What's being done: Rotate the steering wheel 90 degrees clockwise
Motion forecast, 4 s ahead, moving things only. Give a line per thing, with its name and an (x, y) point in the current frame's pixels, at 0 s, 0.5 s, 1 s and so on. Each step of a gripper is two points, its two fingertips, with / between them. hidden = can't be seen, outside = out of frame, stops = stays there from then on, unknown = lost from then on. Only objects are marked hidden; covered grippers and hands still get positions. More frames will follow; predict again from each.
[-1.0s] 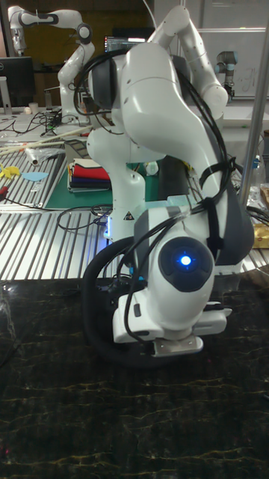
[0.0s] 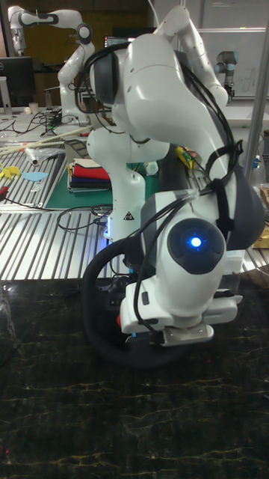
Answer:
robot gripper: (164, 326)/(169, 326) (167, 322)/(172, 321) (167, 316)/(172, 315) (164, 302)/(169, 302) (161, 288)/(166, 287) (156, 276)/(161, 276) (150, 270)/(155, 270) (147, 270)/(152, 270) (144, 271)/(149, 271)

